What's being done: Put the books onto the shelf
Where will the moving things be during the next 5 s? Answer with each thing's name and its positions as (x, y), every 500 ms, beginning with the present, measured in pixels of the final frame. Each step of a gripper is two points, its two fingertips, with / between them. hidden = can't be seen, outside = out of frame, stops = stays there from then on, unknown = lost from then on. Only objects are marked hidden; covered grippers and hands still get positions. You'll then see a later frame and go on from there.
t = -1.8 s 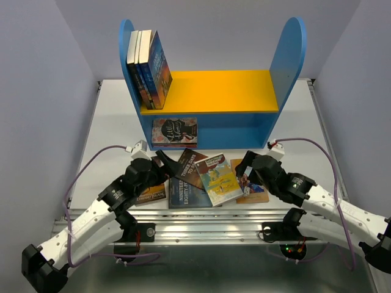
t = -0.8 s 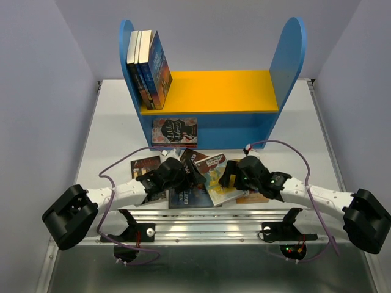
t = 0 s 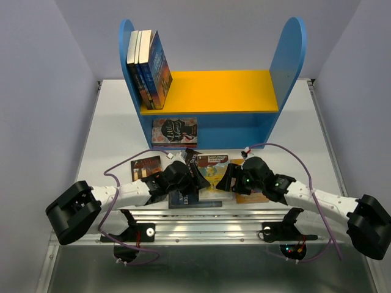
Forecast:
yellow illustrated book: (214, 177) (213, 177) (212, 178) (210, 176) (200, 156) (196, 153) (197, 147) (200, 149) (197, 149) (198, 151) (203, 156)
robot's left gripper: (199, 188)/(210, 183) (200, 191)/(210, 186) (203, 193)/(206, 191) (202, 190)/(205, 188) (198, 171)/(200, 168) (197, 168)/(199, 165) (201, 164)/(203, 160) (205, 169)/(207, 165) (206, 167)/(208, 164) (206, 168)/(207, 164) (206, 182)/(213, 169)
robot's right gripper: (215, 187)/(228, 190) (215, 189)/(226, 191) (216, 191)/(224, 193) (215, 185)/(228, 189) (220, 178)/(231, 185) (214, 166)/(220, 178) (207, 167)/(211, 182) (206, 161)/(208, 174) (212, 156)/(213, 164) (210, 152)/(210, 156) (217, 154)/(218, 157)

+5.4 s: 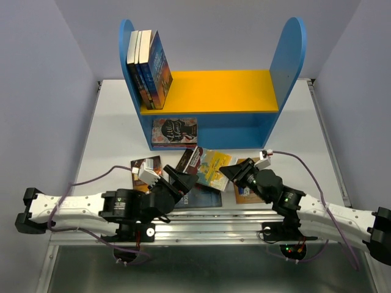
yellow illustrated book: (210, 167) (203, 167) (196, 160) (190, 148) (183, 136) (180, 131) stops
robot's left gripper: (184, 187)/(196, 176) (151, 174)/(161, 163) (157, 166)/(172, 157) (155, 142)/(172, 133) (147, 144)/(164, 134) (145, 146)/(162, 136) (143, 147)/(159, 137) (142, 148)/(159, 138) (143, 150)/(159, 140) (143, 151)/(159, 141) (143, 154)/(159, 144)
robot's right gripper: (220, 167)/(222, 168) (214, 167)/(216, 169) (204, 153)/(206, 155) (198, 138)/(199, 139) (193, 132)/(194, 134) (191, 127)/(192, 128) (188, 127)/(189, 128) (187, 127)/(188, 129) (189, 124)/(194, 129) (194, 123)/(201, 129) (197, 126)/(202, 129)

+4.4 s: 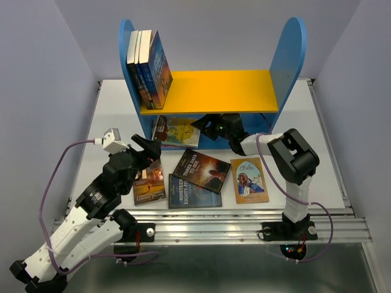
robot's left gripper: (143, 151)/(159, 141) (143, 153)/(159, 143) (143, 155)/(160, 145) (143, 156)/(159, 145) (143, 156)/(159, 146) (143, 157)/(159, 147) (142, 158)/(158, 147) (143, 163)/(159, 152) (156, 172)/(171, 162) (160, 159)/(160, 159) (154, 146)/(154, 146)
robot's right gripper: (193, 123)/(200, 129) (197, 125)/(203, 129) (198, 127)/(201, 129) (196, 125)/(199, 127) (193, 122)/(195, 123) (192, 121)/(196, 124) (191, 121)/(202, 128) (187, 139)/(201, 142) (202, 152)/(218, 155) stops

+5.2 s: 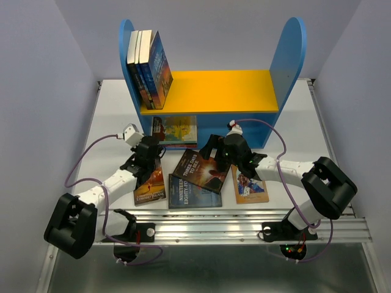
robot's left gripper: (155, 142)/(155, 142) (155, 146)/(155, 146) (157, 145)/(157, 145) (156, 145)/(156, 145) (155, 144)/(155, 144) (155, 143)/(155, 143) (155, 142)/(155, 142) (156, 141)/(156, 141) (150, 152)/(162, 139) (165, 179)/(176, 169) (166, 182)/(178, 171)
robot's right gripper: (200, 151)/(216, 153) (201, 150)/(218, 152) (202, 149)/(218, 151) (202, 147)/(219, 150) (203, 147)/(219, 149) (203, 147)/(219, 149) (203, 147)/(219, 149) (203, 147)/(219, 149) (205, 148)/(221, 150) (207, 156)/(224, 158) (217, 163)/(233, 168)

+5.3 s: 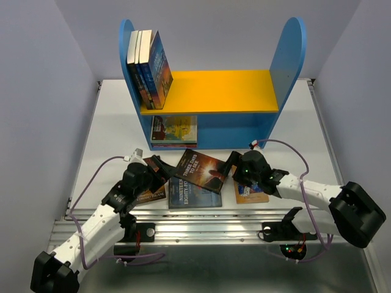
dark Three Days to See book: (201, 172) (201, 172) (204, 170) (207, 166) (208, 159) (206, 153) (206, 145) (204, 144) (198, 141) (192, 139) (181, 114)
robot's left gripper: (166, 179)/(177, 169) (166, 177)/(177, 167) (167, 179)/(177, 168) (170, 179)/(178, 168) (176, 175)/(183, 165) (184, 172)/(191, 163) (185, 161)/(191, 152) (185, 151)/(187, 146) (186, 142)/(187, 141) (179, 135)/(181, 134) (172, 117)/(174, 117)
robot's right gripper: (218, 170)/(233, 177) (217, 167)/(224, 176) (219, 172)/(220, 172) (225, 165)/(225, 166) (225, 157)/(225, 158) (224, 150)/(224, 150) (224, 147)/(224, 147) (223, 147)/(223, 148) (223, 150)/(223, 150) (225, 150)/(225, 160) (227, 160)/(235, 170)

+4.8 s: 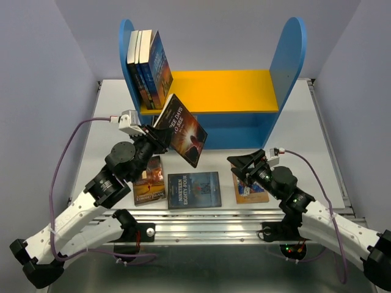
dark Three Days to See book: (180, 130) (182, 91) (180, 74) (175, 71) (171, 68) (168, 69) (164, 71) stops
robot's left gripper: (170, 127)/(172, 127) (177, 91)/(179, 91) (185, 73)/(188, 73) (173, 61)/(176, 61) (165, 62)/(168, 63) (162, 64)/(165, 64) (159, 67)/(162, 67) (159, 67)/(162, 67) (155, 67)/(162, 67) (153, 67)/(164, 66) (142, 58)/(157, 54)
robot's right gripper: (228, 157)/(231, 167) (225, 165)/(236, 174) (223, 164)/(235, 172) stops

